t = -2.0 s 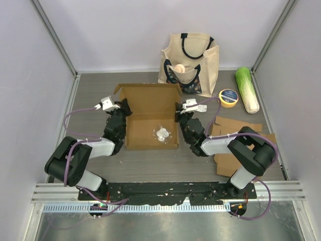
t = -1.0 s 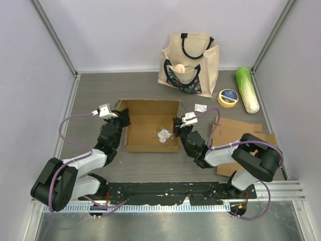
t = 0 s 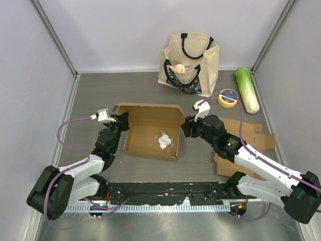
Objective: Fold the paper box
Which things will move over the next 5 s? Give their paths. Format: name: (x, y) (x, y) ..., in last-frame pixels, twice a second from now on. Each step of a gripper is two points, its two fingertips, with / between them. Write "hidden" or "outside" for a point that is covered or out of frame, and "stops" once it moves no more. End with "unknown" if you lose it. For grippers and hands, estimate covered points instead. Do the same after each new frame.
brown cardboard box: (152, 131) (154, 125) (155, 119) (156, 121) (155, 123) (155, 124) (154, 124) (154, 124) (154, 123) (156, 121) (158, 122)
white item in clear plastic bag: (164, 141) (166, 134) (168, 127) (166, 129) (166, 131) (166, 132) (166, 130) (166, 128) hidden hidden hidden
robot's left gripper: (126, 113)/(127, 112) (127, 109)/(127, 109) (129, 102)/(130, 102) (131, 104)/(132, 104) (131, 105)/(132, 105) (132, 106)/(132, 106) (131, 106)/(132, 106) (130, 116)/(136, 114) (129, 132)/(138, 130) (144, 102)/(152, 101) (155, 120)/(160, 119)
robot's right gripper: (182, 125)/(190, 121) (180, 116)/(180, 116) (179, 107)/(180, 107) (182, 114)/(182, 114) (174, 125)/(184, 123) (187, 116)/(201, 117) (175, 108)/(188, 110) (175, 111)/(185, 113) (175, 114)/(186, 115) (176, 122)/(188, 122) (177, 125)/(189, 125)

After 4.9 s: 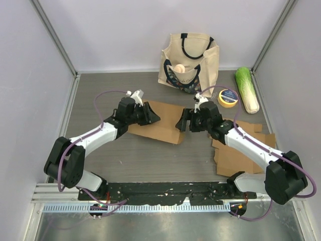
brown cardboard box: (158, 122) (157, 126) (156, 126) (158, 125) (162, 125) (166, 124) (168, 124) (170, 124) (171, 125) (168, 128) (163, 134)
robot's left gripper: (155, 119)/(160, 118) (154, 126)/(158, 125) (143, 120)/(152, 117) (125, 116)/(134, 111) (124, 122)/(133, 115) (135, 126)/(141, 119) (129, 110)/(137, 103) (143, 113)/(150, 109) (151, 112)/(157, 109) (143, 119)/(151, 115) (141, 127)/(149, 120)
robot's right gripper: (177, 126)/(189, 126) (176, 133)/(187, 133) (177, 132)/(185, 132) (180, 123)/(183, 124) (189, 122)/(190, 122) (192, 122)/(193, 123) (192, 123)/(193, 123) (193, 123)/(194, 123) (190, 124)/(191, 124) (184, 128)/(185, 128) (182, 129)/(183, 129)

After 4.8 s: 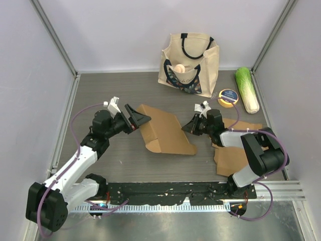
brown cardboard box: (164, 132) (161, 136) (151, 132) (156, 130) (159, 128) (158, 122) (160, 128) (167, 131) (176, 138) (179, 140) (180, 141)
robot's left gripper: (142, 124)/(150, 117) (138, 132)/(145, 125) (131, 132)/(136, 122) (133, 135)/(134, 123) (136, 135)/(136, 122) (136, 132)/(136, 120) (138, 135)/(139, 123) (128, 131)/(134, 120) (110, 134)/(123, 127) (119, 132)/(129, 127) (135, 125)/(144, 125)
robot's right gripper: (182, 129)/(183, 129) (180, 128)/(184, 128) (165, 137)/(175, 125) (156, 149)/(163, 132) (154, 142)/(162, 124) (154, 138)/(159, 121) (148, 140)/(151, 127) (154, 138)/(158, 124) (155, 146)/(157, 133) (156, 144)/(161, 128) (165, 140)/(172, 123)

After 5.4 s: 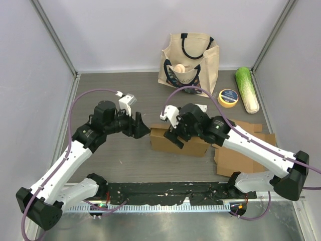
robot's left gripper: (141, 126)/(150, 130) (143, 129)/(150, 132) (147, 128)/(152, 130) (147, 127)/(152, 130) (150, 126)/(151, 127) (149, 126)/(149, 126) (150, 124)/(150, 124) (148, 127)/(148, 127) stops
robot's right gripper: (172, 140)/(181, 124) (182, 130)/(198, 121) (201, 135)/(217, 132) (205, 136)/(220, 136) (206, 136)/(220, 138) (202, 133)/(216, 134) (200, 132)/(214, 133) (198, 133)/(213, 133) (207, 131)/(219, 130) (209, 126)/(220, 125) (208, 129)/(211, 129)

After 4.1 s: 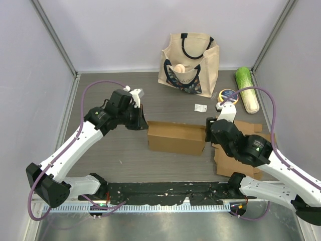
robot's left gripper: (148, 127)/(148, 127) (148, 127)/(148, 127) (148, 127)/(148, 127) (147, 127)/(148, 127) (148, 127)/(148, 127) (148, 128)/(148, 128) (147, 131)/(147, 131) (147, 131)/(147, 131) (147, 131)/(148, 131) (138, 125)/(150, 123) (146, 122)/(150, 120)
robot's right gripper: (207, 130)/(219, 128) (210, 126)/(216, 125) (208, 129)/(210, 128) (207, 127)/(207, 127) (206, 126)/(207, 126) (206, 125)/(206, 125) (196, 135)/(208, 134) (199, 121)/(213, 126) (201, 121)/(212, 127) (199, 124)/(208, 128) (199, 124)/(207, 128)

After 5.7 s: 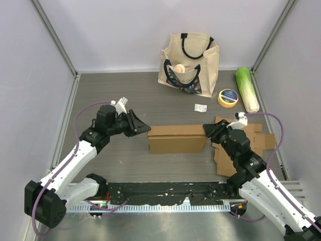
brown cardboard box: (178, 139) (175, 141) (175, 141) (173, 138) (160, 122) (147, 125) (140, 136) (135, 127) (122, 95) (122, 89) (122, 88)
robot's left gripper: (148, 130)/(150, 128) (144, 132)/(151, 129) (142, 137)/(148, 135) (147, 139)/(149, 137) (135, 121)/(137, 119) (116, 129)/(124, 124) (109, 131)/(122, 122) (112, 135)/(121, 126) (100, 94)/(107, 85) (83, 86)/(94, 74) (178, 133)/(192, 134)
robot's right gripper: (203, 126)/(207, 128) (197, 128)/(208, 131) (197, 132)/(205, 134) (201, 132)/(204, 133) (184, 112)/(188, 113) (169, 121)/(172, 120) (166, 141)/(177, 140) (151, 132)/(161, 132) (132, 95)/(144, 94) (147, 87)/(163, 84) (216, 104)/(236, 109)

